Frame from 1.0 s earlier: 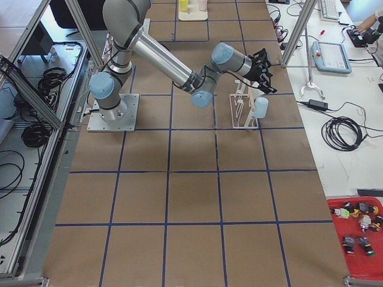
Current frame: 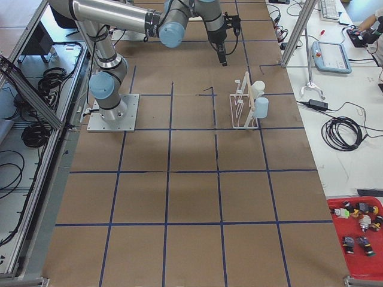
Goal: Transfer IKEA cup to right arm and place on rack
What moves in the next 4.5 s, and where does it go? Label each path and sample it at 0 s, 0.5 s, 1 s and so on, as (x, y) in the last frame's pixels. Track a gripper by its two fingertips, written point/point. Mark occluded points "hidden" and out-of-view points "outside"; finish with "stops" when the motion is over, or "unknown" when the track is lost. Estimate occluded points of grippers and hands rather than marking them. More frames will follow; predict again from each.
robot's right gripper: (224, 52)/(226, 65) (208, 42)/(208, 55) (205, 34)/(205, 46) (205, 35)/(205, 47) stops

